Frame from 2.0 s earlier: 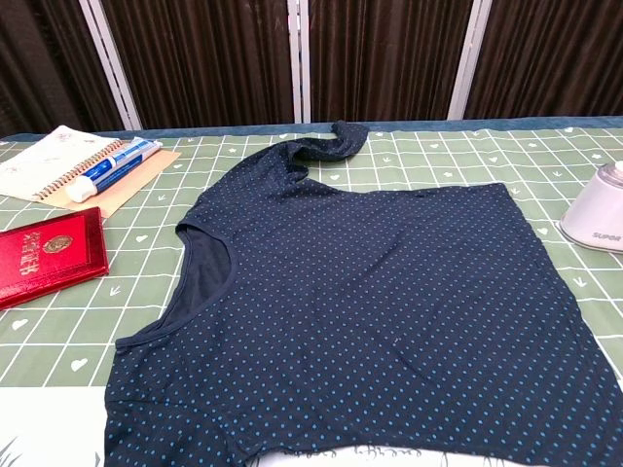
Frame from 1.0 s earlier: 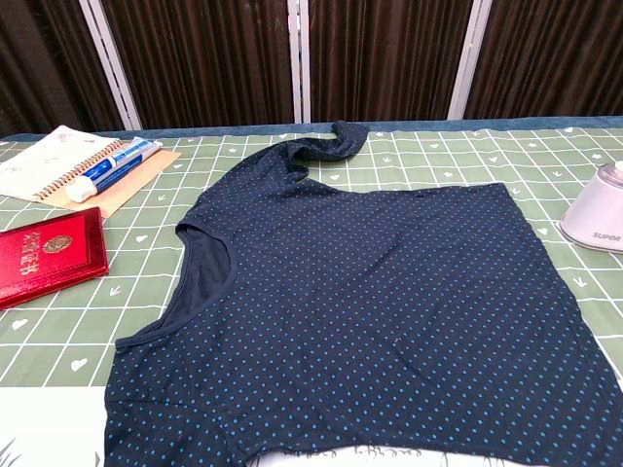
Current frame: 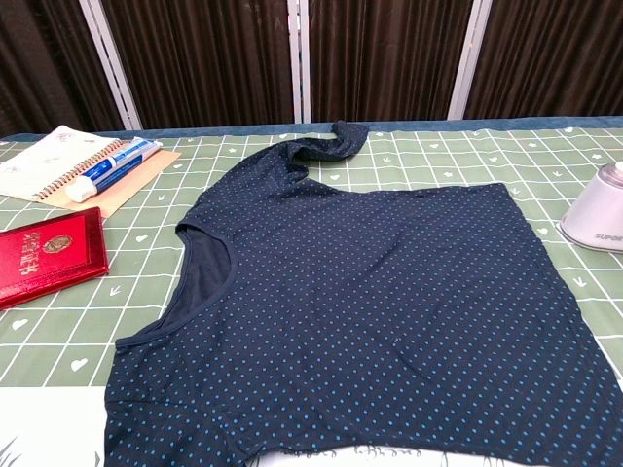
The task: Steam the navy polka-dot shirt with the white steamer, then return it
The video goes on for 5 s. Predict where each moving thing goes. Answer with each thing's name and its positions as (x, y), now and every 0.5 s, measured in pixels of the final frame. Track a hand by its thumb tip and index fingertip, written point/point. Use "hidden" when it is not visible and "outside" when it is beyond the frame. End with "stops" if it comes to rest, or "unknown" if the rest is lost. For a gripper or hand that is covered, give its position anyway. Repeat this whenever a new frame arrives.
white handheld steamer: (604, 208) (604, 208) (604, 208) (597, 174) (523, 184) (412, 243) (347, 304) (381, 301) (440, 275) (441, 281) (404, 328)
right robot hand: outside outside outside outside (518, 192)/(486, 158) (455, 227)/(418, 197) (391, 281)/(351, 257) (422, 282)/(385, 258) (478, 265)/(443, 237) (480, 269)/(444, 242) (448, 308)/(407, 281)

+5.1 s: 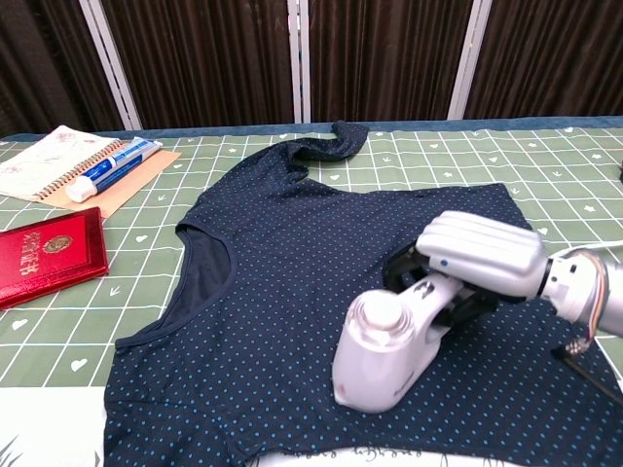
white handheld steamer: (391, 342) (404, 350) (475, 299) (495, 300) (469, 355) (501, 359) (551, 325) (553, 380) (546, 330) (569, 231) (603, 183)
right robot hand: (437, 321)/(394, 294) (449, 326)/(407, 303) (521, 282)/(481, 255) (543, 284)/(501, 257) (522, 332)/(472, 304) (554, 332)/(500, 307) (605, 306)/(553, 278) (611, 356)/(551, 326) (612, 307)/(553, 272) outside outside

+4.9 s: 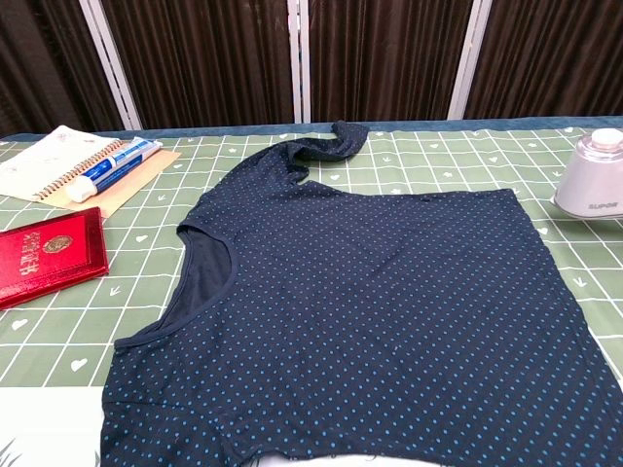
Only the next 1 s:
white handheld steamer: (604, 176) (600, 209) (602, 212)

